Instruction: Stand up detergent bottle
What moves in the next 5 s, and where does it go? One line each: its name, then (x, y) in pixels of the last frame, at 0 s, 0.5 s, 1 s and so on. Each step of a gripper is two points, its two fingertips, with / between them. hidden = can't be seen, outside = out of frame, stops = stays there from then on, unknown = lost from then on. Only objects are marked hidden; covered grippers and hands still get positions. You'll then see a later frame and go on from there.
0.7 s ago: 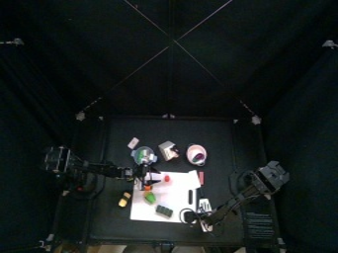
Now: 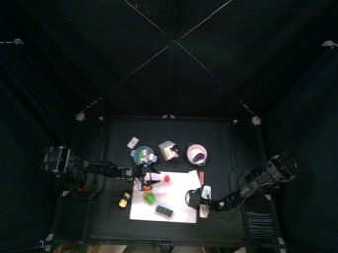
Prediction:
right gripper: (188, 200)/(192, 191) (184, 193)/(188, 184) (180, 185)/(184, 177) (176, 182)/(180, 174) (173, 179)/(178, 173) stops

